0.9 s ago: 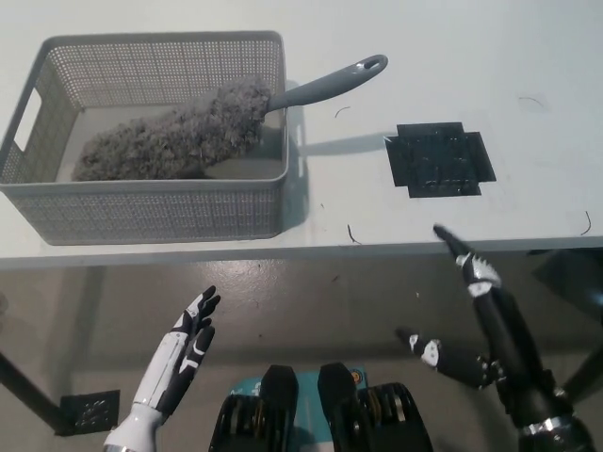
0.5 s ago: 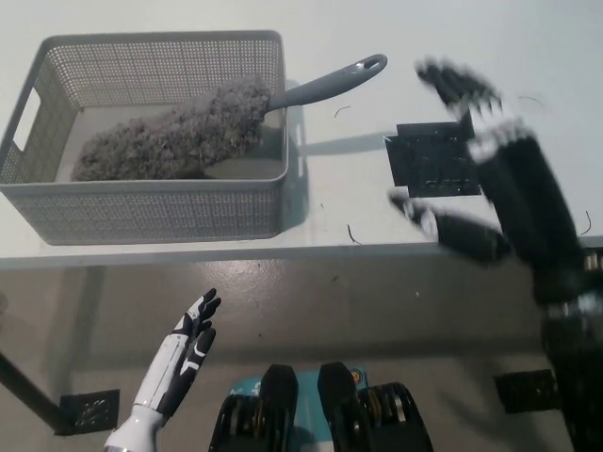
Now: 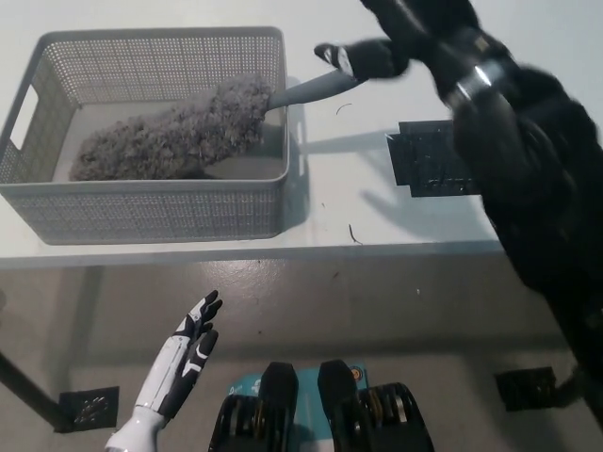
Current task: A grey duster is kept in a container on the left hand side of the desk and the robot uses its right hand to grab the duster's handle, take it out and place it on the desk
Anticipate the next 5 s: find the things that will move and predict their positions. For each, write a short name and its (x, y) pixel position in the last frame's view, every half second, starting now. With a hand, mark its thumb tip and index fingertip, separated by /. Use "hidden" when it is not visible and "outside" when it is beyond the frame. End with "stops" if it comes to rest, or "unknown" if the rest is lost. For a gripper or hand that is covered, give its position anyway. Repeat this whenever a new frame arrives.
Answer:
grey fluffy duster: (205, 125) (205, 125) (205, 125) (201, 120) (179, 93) (180, 70) (207, 52) (273, 8) hidden (512, 2) (580, 23)
left robot hand: (214, 332)/(216, 292) (223, 335)/(225, 289) (227, 338)/(229, 291) (235, 343)/(237, 294) (248, 351)/(249, 301) (252, 357)/(253, 309) (257, 370)/(258, 323) (265, 388)/(265, 341) (264, 391)/(264, 345) (253, 390)/(250, 343) (244, 390)/(240, 342)
right robot hand: (316, 50)/(334, 0) (318, 82)/(300, 0) (333, 100)/(304, 9) (330, 105)/(306, 20) (322, 137)/(303, 65) (329, 151)/(313, 120) (333, 146)/(320, 136) (355, 94)/(350, 85) (449, 8)/(449, 0) (530, 105)/(535, 58) outside

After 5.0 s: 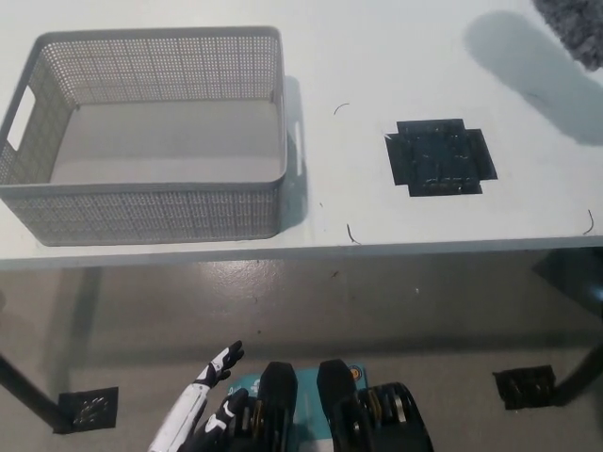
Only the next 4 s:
grey fluffy duster: (580, 23) (481, 85) (445, 134) (510, 84) (527, 88) (469, 162) (441, 192) stops
left robot hand: (244, 390)/(240, 342) (243, 388)/(238, 339) (245, 386)/(237, 337) (243, 387)/(234, 338) (239, 388)/(229, 338) (237, 390)/(226, 341) (235, 389)/(225, 339) (236, 391)/(225, 343) (234, 397)/(223, 352)
right robot hand: outside (598, 105)/(601, 52) (585, 116)/(597, 38) outside outside outside outside (481, 73)/(523, 0) (435, 412)/(447, 309)

